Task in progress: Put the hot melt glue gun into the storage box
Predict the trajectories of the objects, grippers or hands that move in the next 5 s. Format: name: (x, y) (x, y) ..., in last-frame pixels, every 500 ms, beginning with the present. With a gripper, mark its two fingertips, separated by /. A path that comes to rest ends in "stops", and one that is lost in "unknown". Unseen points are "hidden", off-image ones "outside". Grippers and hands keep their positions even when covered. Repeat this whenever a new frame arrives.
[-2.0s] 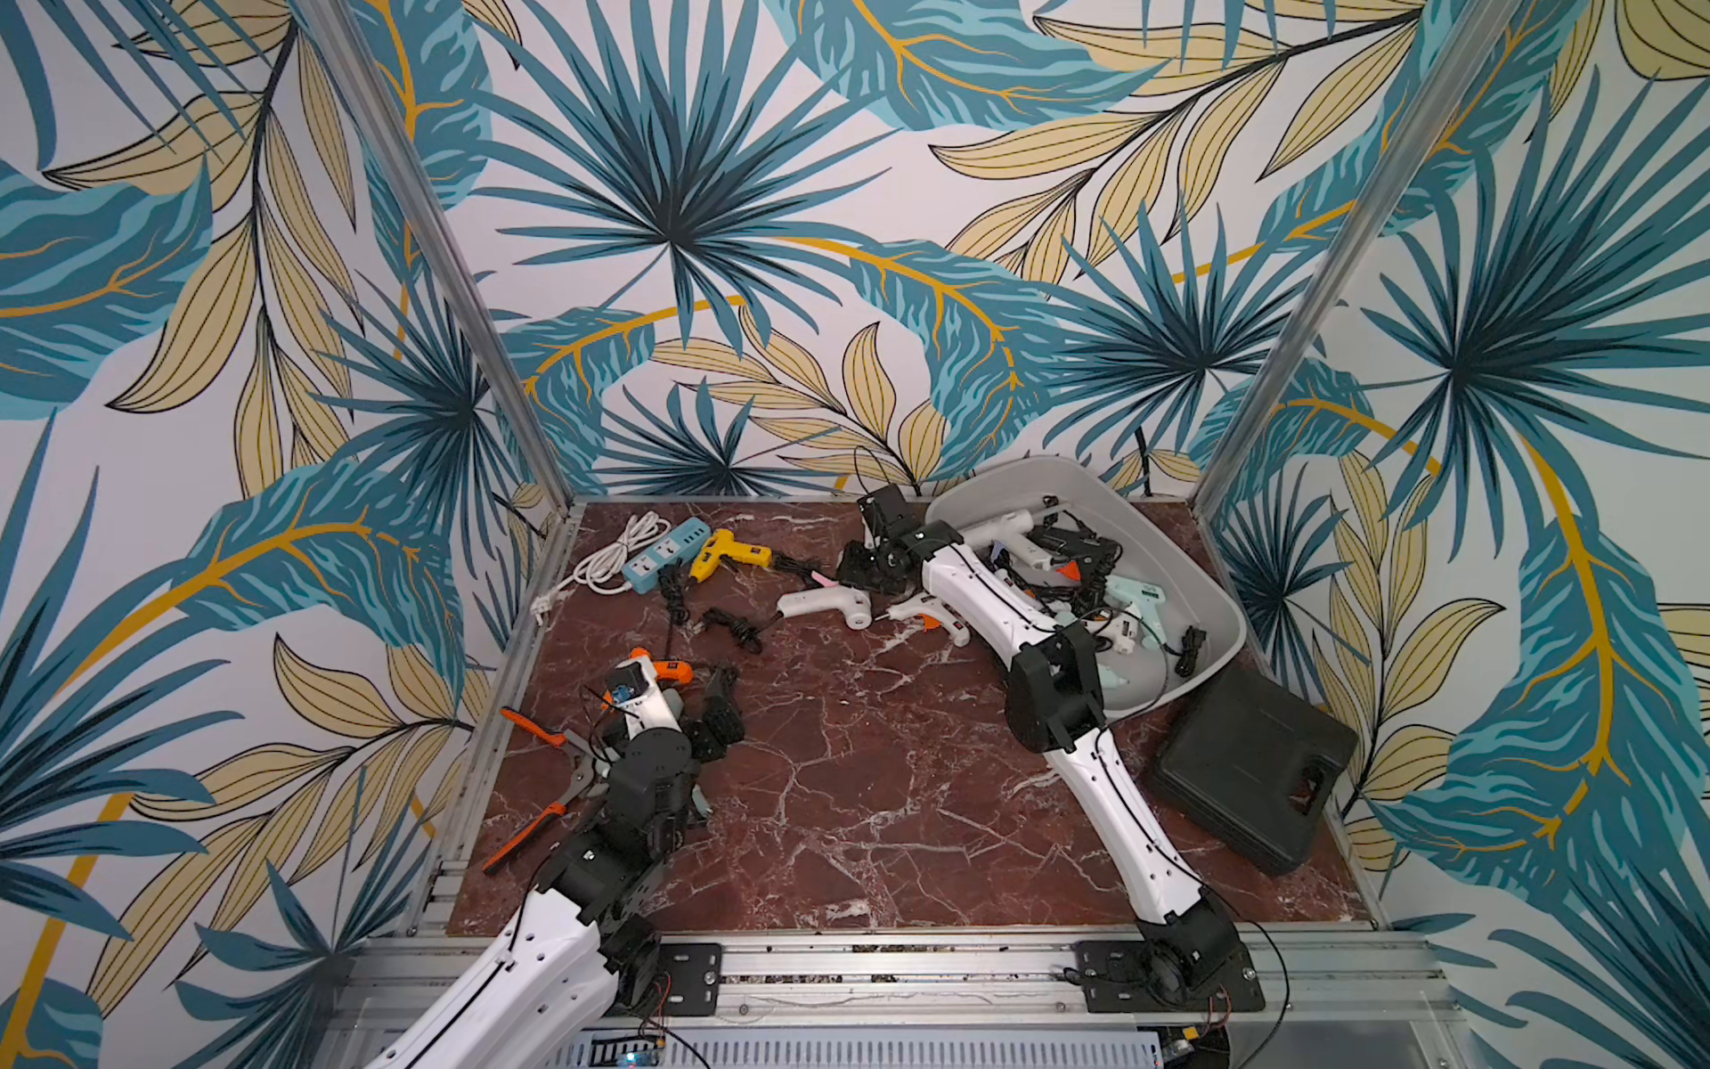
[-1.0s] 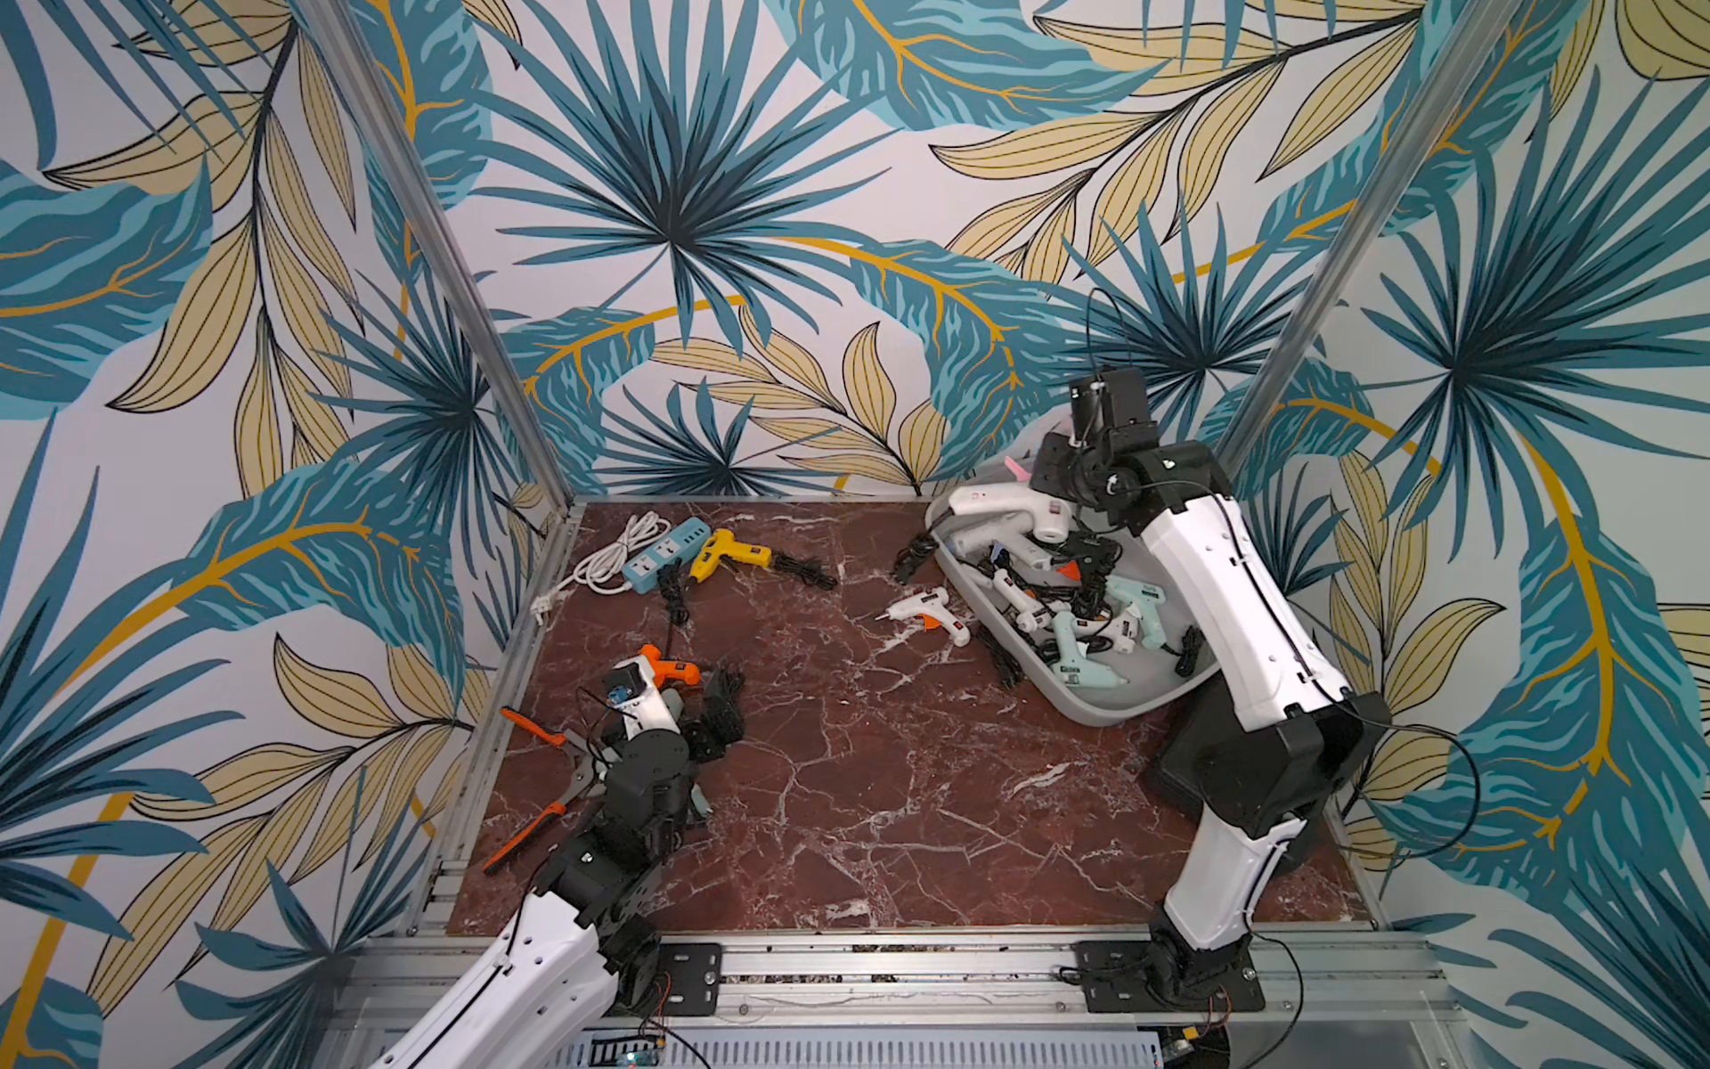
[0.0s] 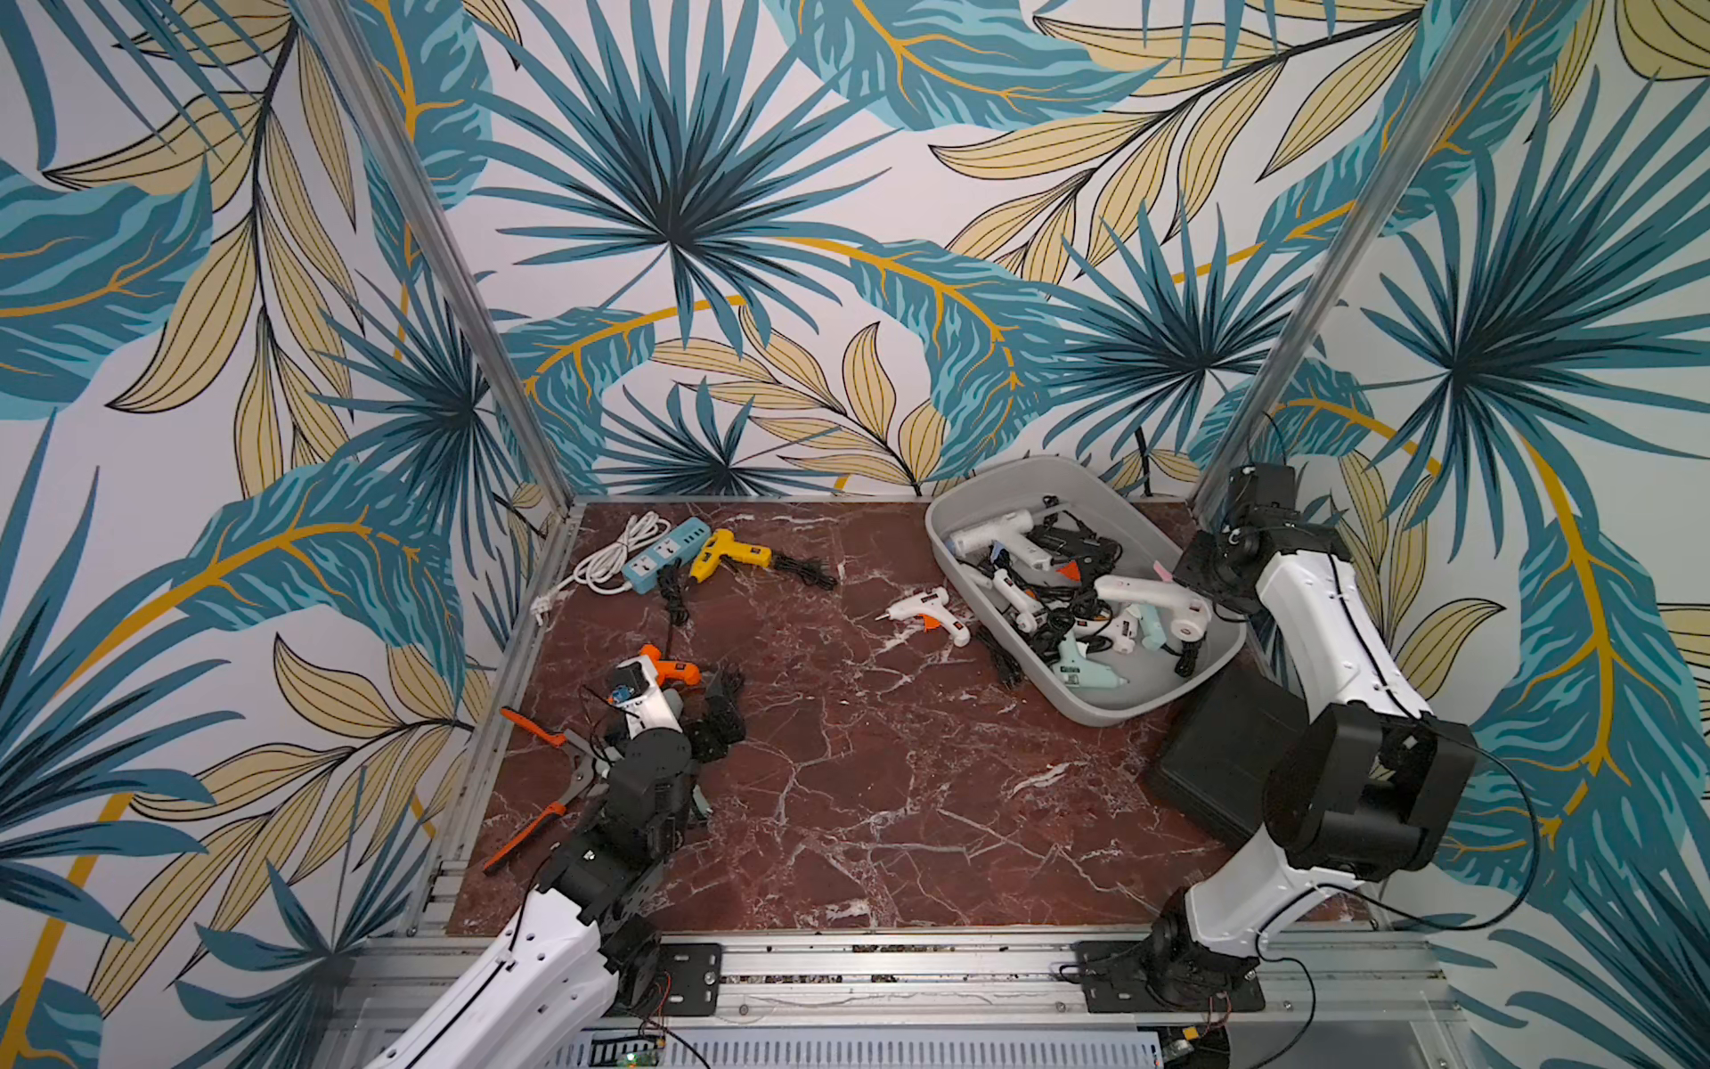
large white glue gun: (1157, 601) (1117, 601) (1094, 595) (1093, 594) (1093, 612) (1094, 616) (1095, 617) hidden hidden hidden hidden
robot's left gripper: (651, 696)/(722, 675) (650, 696)/(721, 675) (652, 697)/(723, 676) (652, 698)/(723, 677) (653, 698)/(724, 677) (653, 699)/(724, 677) (659, 699)/(730, 679) (687, 706)/(755, 689) stops
robot's right gripper: (1187, 574)/(1219, 589) (1130, 581)/(1160, 588) (1107, 564)/(1136, 568) (1107, 564)/(1135, 570) (1111, 592)/(1143, 604) (1112, 605)/(1143, 620) (1099, 563)/(1140, 578) (924, 616)/(960, 607) (915, 622)/(956, 608) stops

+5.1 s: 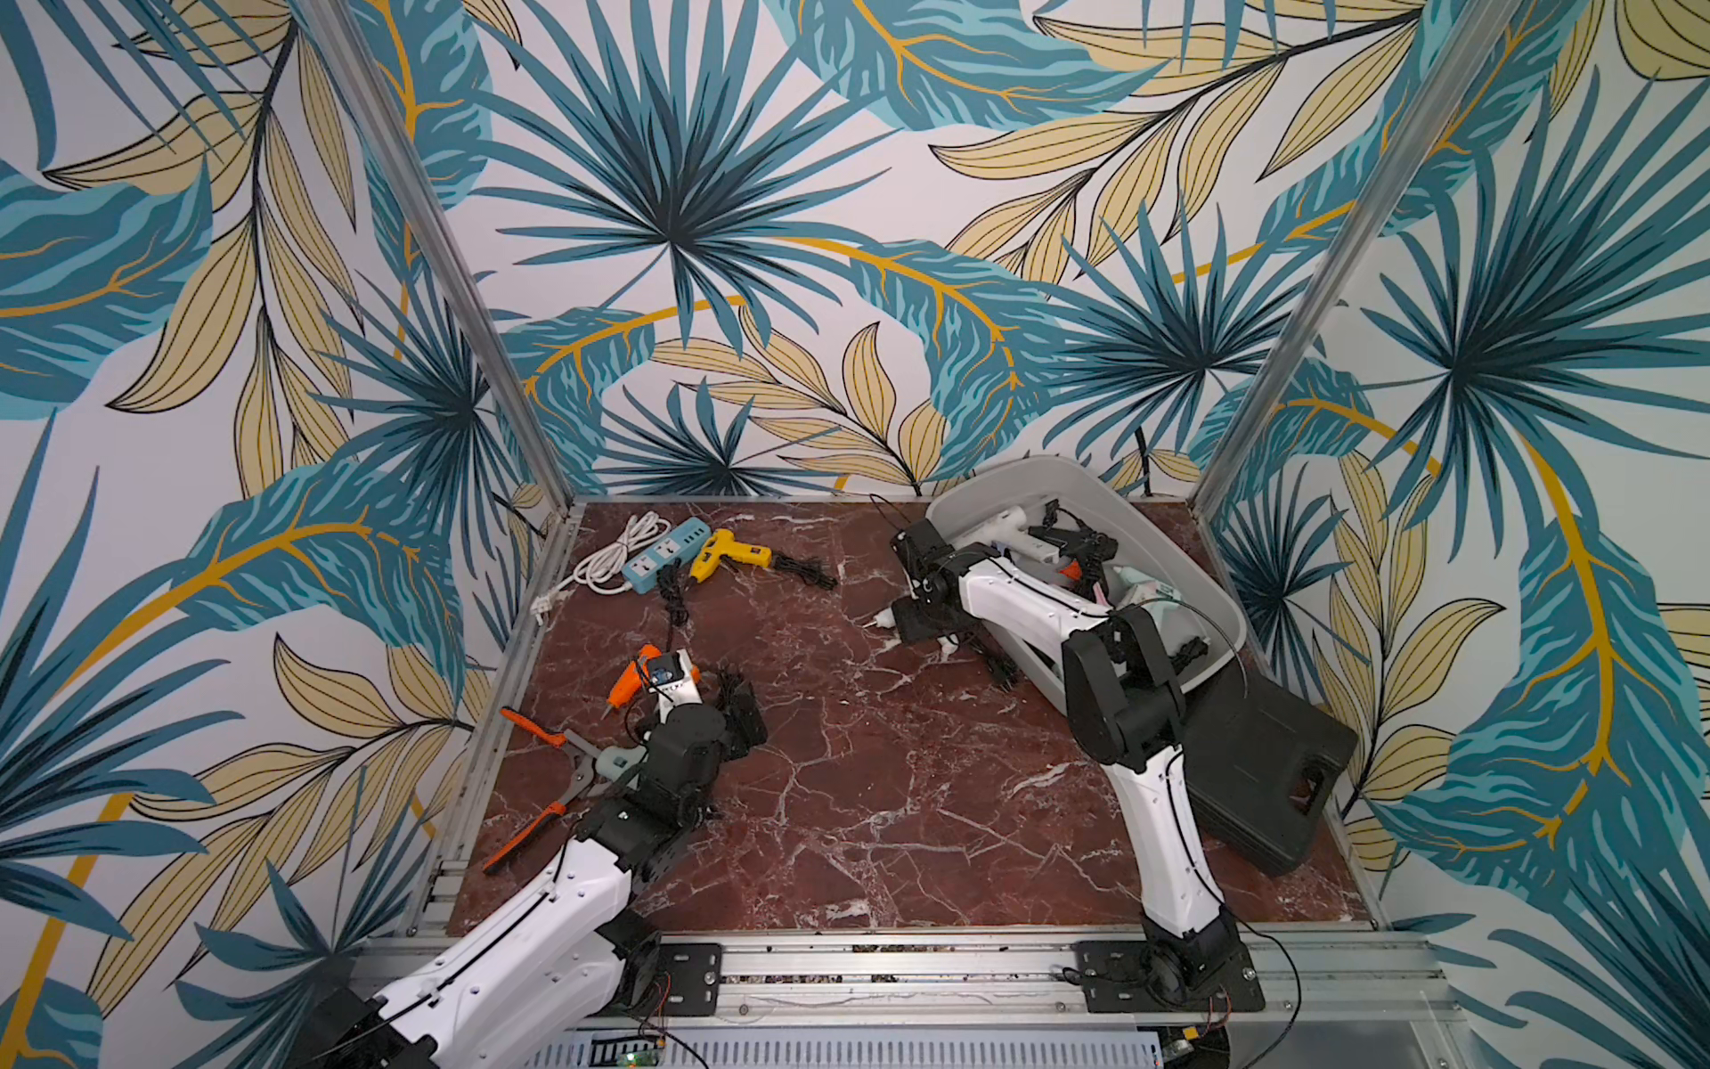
small white glue gun with orange trigger: (916, 623) (908, 641) (906, 643) (903, 644) (898, 644) (903, 526) (998, 461) (991, 514) (979, 529) (987, 542) (986, 553)
robot's right gripper: (906, 633)/(944, 623) (896, 657)/(936, 649) (899, 676)/(936, 669) (912, 677)/(935, 670) (908, 670)/(920, 665) (920, 564)/(936, 560) (1016, 493)/(1032, 491) (1004, 543)/(1018, 539) (991, 551)/(1003, 546) (1011, 560)/(1025, 557) (994, 571)/(1023, 566)

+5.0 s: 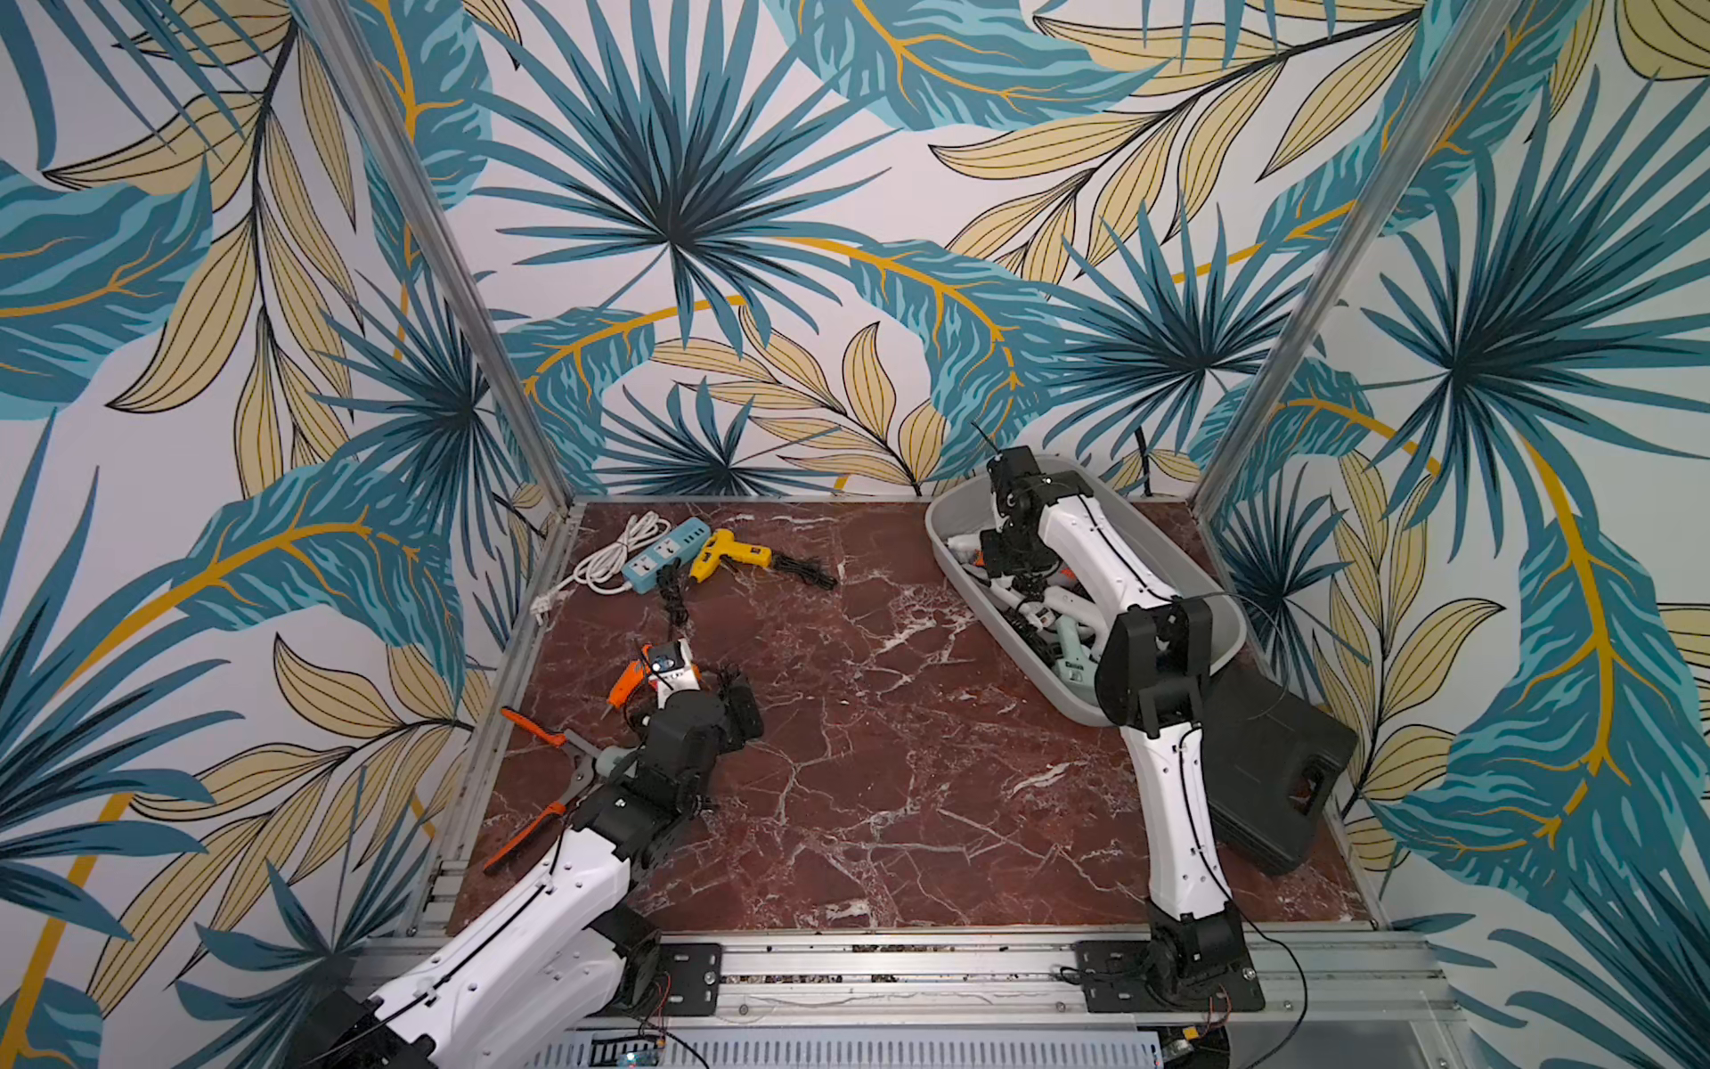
orange glue gun: (652, 673) hidden hidden (661, 673) (665, 668) hidden hidden (688, 656) (702, 659) stops
large mint green glue gun: (652, 775) (652, 775) (652, 775) (656, 775) (686, 771) (721, 761) (752, 770) (779, 778) (798, 772) stops
robot's left gripper: (673, 696)/(744, 680) (633, 689)/(698, 671) (648, 719)/(698, 710) (652, 728)/(690, 723) (674, 724)/(700, 721) (729, 696)/(754, 694) (738, 713)/(762, 711) (797, 723)/(820, 723) (772, 716)/(810, 718) (671, 705)/(716, 700) (663, 698)/(706, 695)
robot's right gripper: (994, 570)/(1023, 566) (1021, 590)/(1064, 596) (1038, 616)/(1083, 630) (1041, 610)/(1085, 624) (1039, 610)/(1084, 624) (1026, 609)/(1071, 622) (930, 602)/(963, 603) (882, 581)/(913, 580) (882, 585)/(914, 585) (901, 592)/(938, 592) (905, 592)/(943, 591)

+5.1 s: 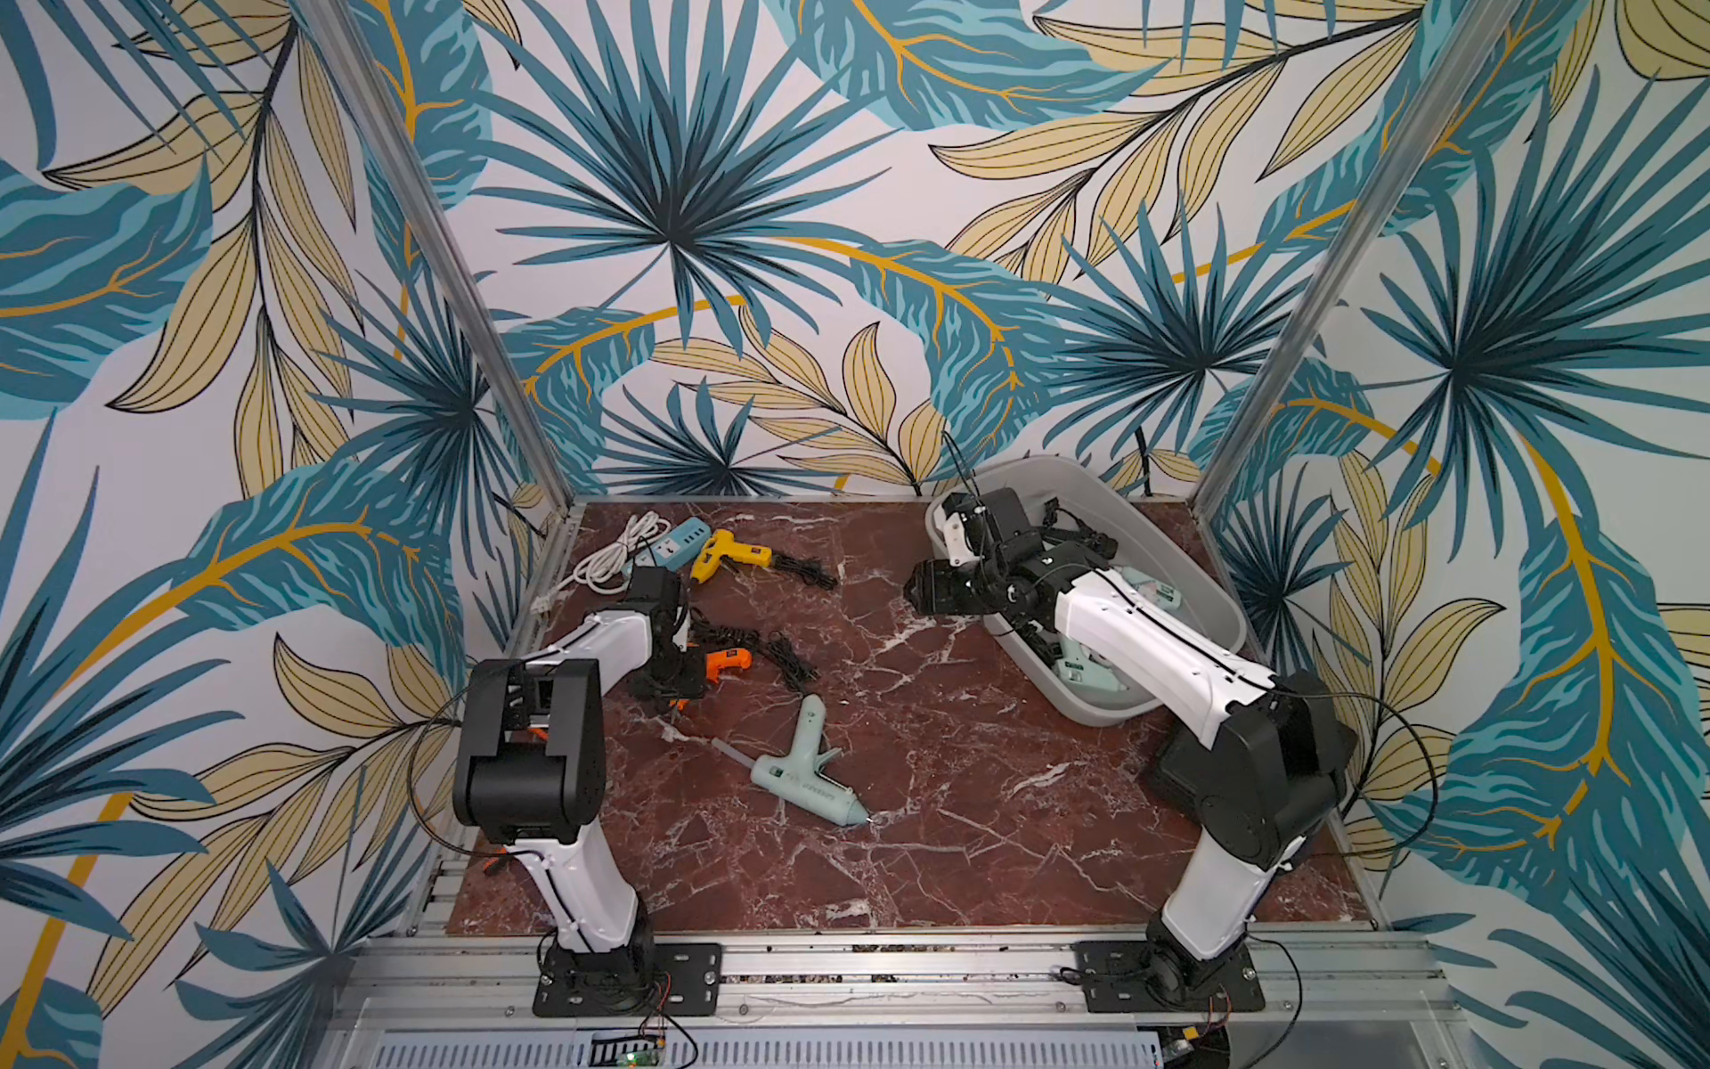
orange glue gun: (708, 665) (705, 660) (769, 638) (832, 616) (895, 593) (899, 599) (900, 599) (902, 597) (967, 552) (1060, 491) (1061, 503)
robot's left gripper: (667, 691)/(700, 690) (671, 691)/(690, 690) (684, 639)/(706, 641) (803, 606)/(822, 617) (861, 598)/(876, 612) (863, 600)/(878, 616) (866, 599)/(881, 615) (866, 600)/(880, 616) (852, 564)/(906, 609) (794, 581)/(861, 612) (772, 619)/(840, 640)
robot's right gripper: (905, 591)/(943, 591) (909, 601)/(948, 601) (900, 597)/(937, 598) (882, 580)/(909, 575) (887, 599)/(915, 594) (908, 599)/(936, 593) (903, 606)/(925, 603) (900, 610)/(914, 608) (943, 579)/(957, 581) (1066, 490)/(1078, 499) (1058, 501)/(1067, 511)

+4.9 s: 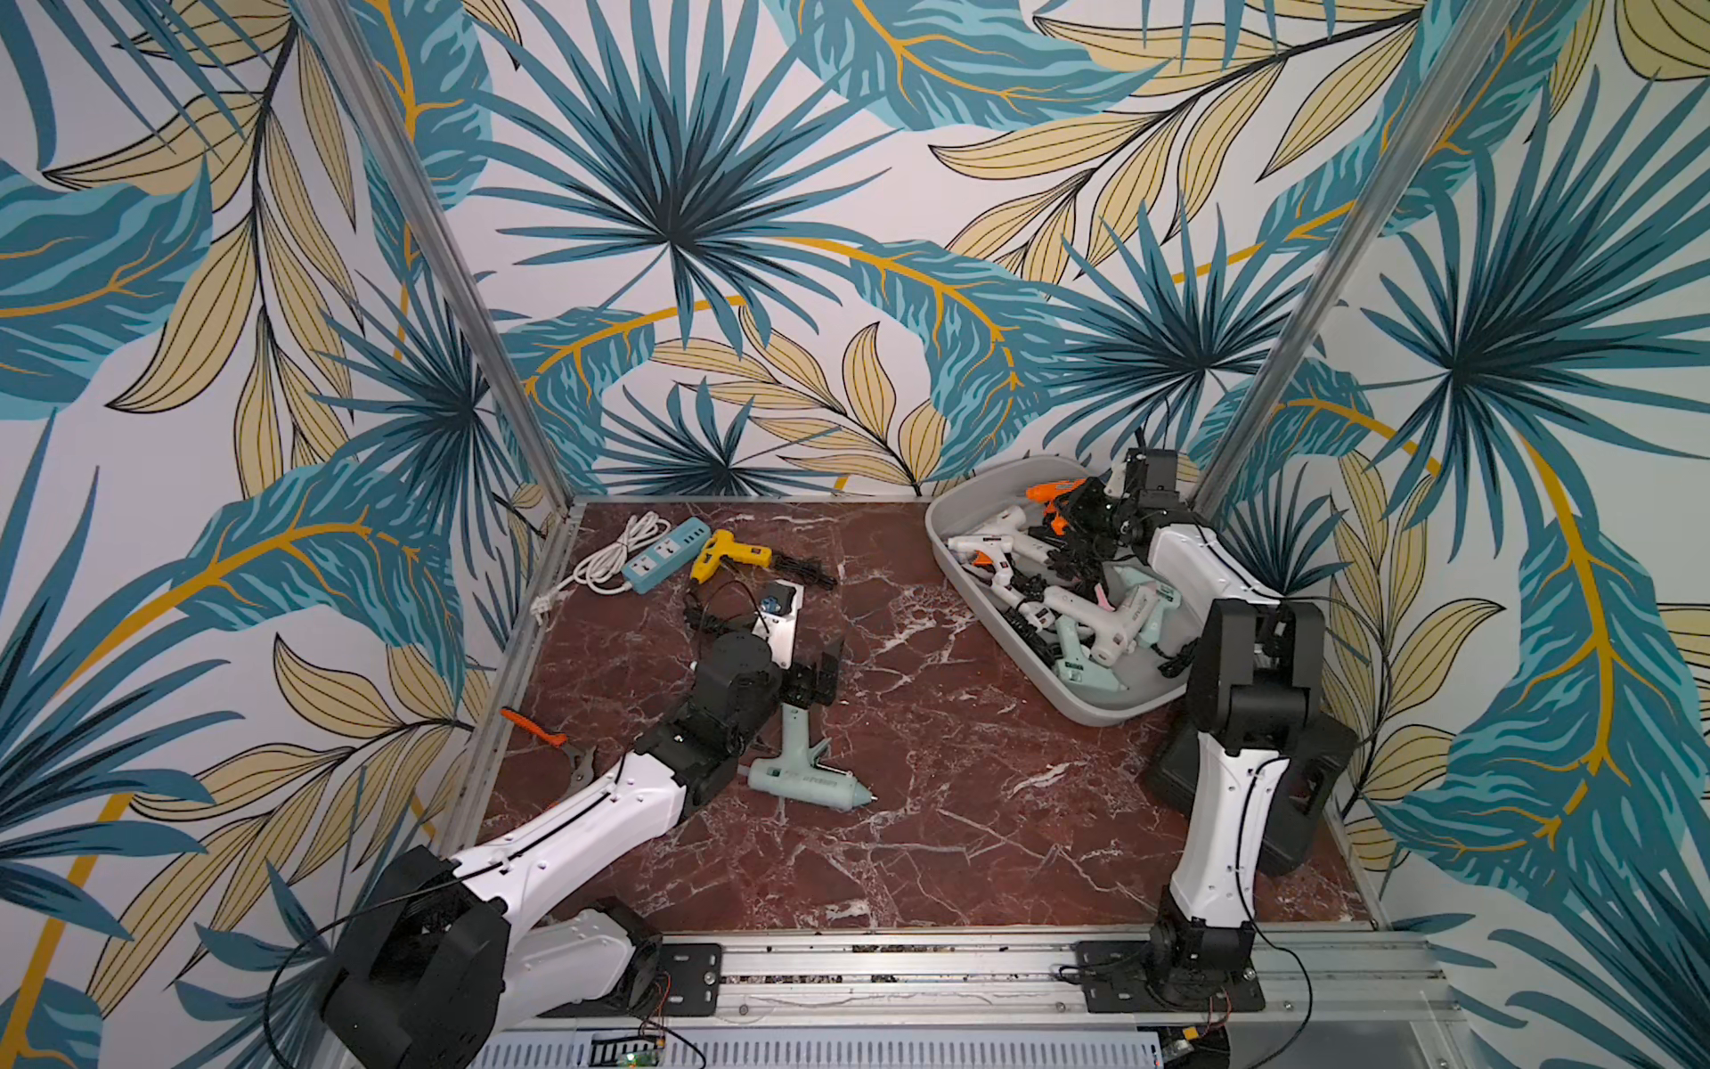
large mint green glue gun: (804, 767) (804, 767) (804, 767) (804, 767) (804, 767) (804, 767) (807, 766) (820, 761) (834, 753) (858, 689) (927, 575)
robot's left gripper: (774, 619)/(842, 641) (753, 622)/(822, 632) (718, 605)/(788, 602) (696, 645)/(765, 633) (616, 697)/(681, 660) (587, 720)/(652, 676) stops
robot's right gripper: (1057, 500)/(1066, 510) (1076, 516)/(1086, 527) (1083, 529)/(1106, 550) (1082, 547)/(1115, 563) (930, 635)/(972, 635) (790, 707)/(835, 693) (777, 731)/(821, 716) (777, 741)/(809, 727) (795, 732)/(818, 720) (809, 670)/(832, 654) (881, 549)/(906, 539)

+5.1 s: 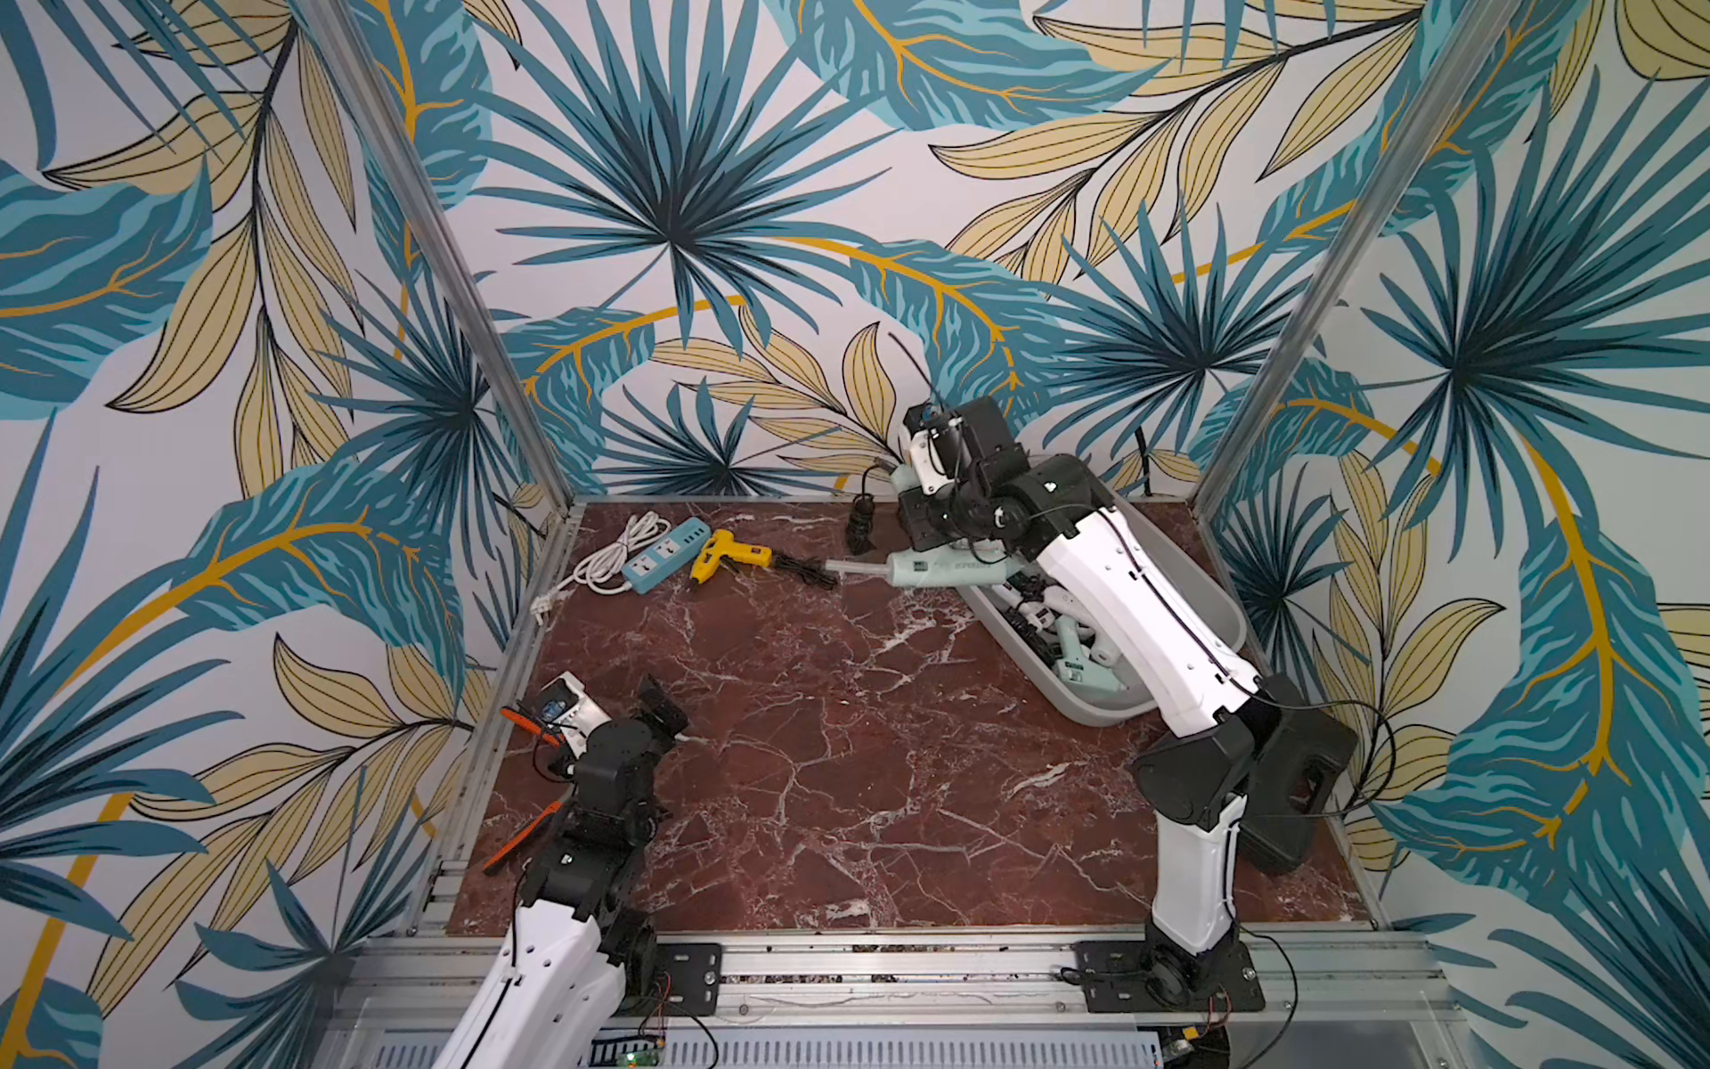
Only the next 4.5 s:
large mint green glue gun: (943, 551) (1055, 489) (1110, 503) (1102, 537) (1103, 585) (1104, 618) (1099, 644) (1092, 651) (1086, 659) (1085, 663)
robot's left gripper: (585, 723)/(649, 679) (586, 723)/(650, 679) (590, 722)/(655, 679) (593, 721)/(658, 679) (596, 715)/(660, 674) (605, 711)/(669, 672) (647, 688)/(710, 659) (704, 626)/(770, 610) (733, 550)/(789, 532) (740, 565)/(778, 533)
robot's right gripper: (900, 518)/(926, 509) (1036, 427)/(1065, 427) (1097, 454)/(1125, 457) (1080, 492)/(1105, 495) (1078, 554)/(1103, 555) (1072, 594)/(1097, 594) (1067, 608)/(1091, 610) (1063, 607)/(1091, 610) (1062, 573)/(1103, 581) (1052, 584)/(1093, 595)

